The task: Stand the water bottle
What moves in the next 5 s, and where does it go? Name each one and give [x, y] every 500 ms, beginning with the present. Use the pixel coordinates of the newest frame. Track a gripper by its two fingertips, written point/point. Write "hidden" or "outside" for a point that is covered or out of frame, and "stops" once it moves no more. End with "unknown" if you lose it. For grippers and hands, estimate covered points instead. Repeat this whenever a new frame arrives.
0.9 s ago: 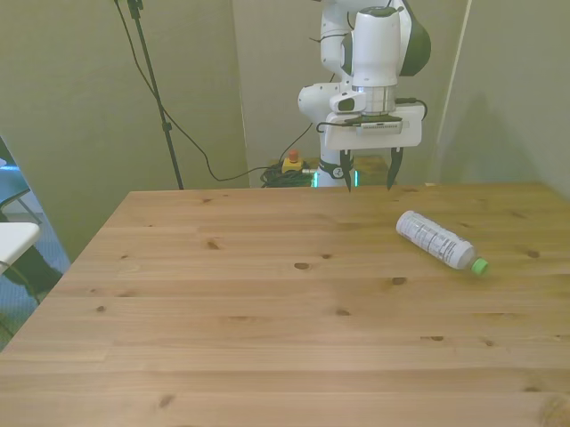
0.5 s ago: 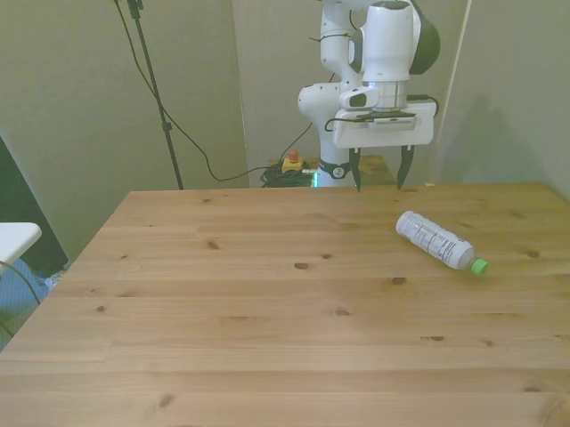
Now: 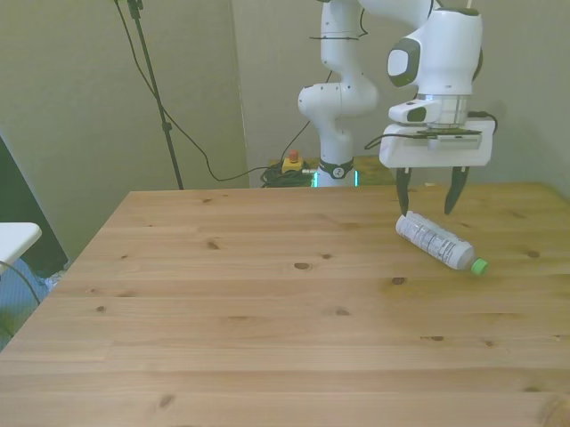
water bottle with green cap: [439, 242] [439, 242] [439, 242] [439, 242] [441, 241] [447, 237] [452, 234] [445, 234] [430, 236] [419, 248] [411, 263]
gripper: [409, 212]/[448, 211] [461, 261]/[502, 259] [467, 273]/[507, 270] [458, 273]/[497, 271] [461, 274]/[489, 273] [464, 275]/[477, 276] [473, 267]/[488, 269] [468, 201]/[485, 203] [440, 193]/[457, 196] [421, 211]/[438, 214] [407, 224]/[424, 228]

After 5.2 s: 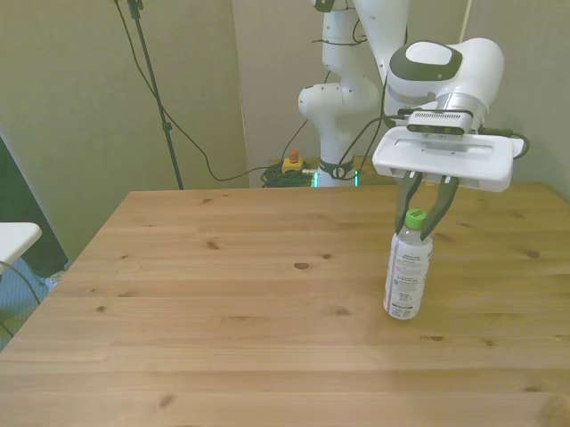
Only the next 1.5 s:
gripper: [405, 229]/[422, 233] [404, 233]/[421, 238] [396, 233]/[431, 241] [413, 220]/[454, 224]

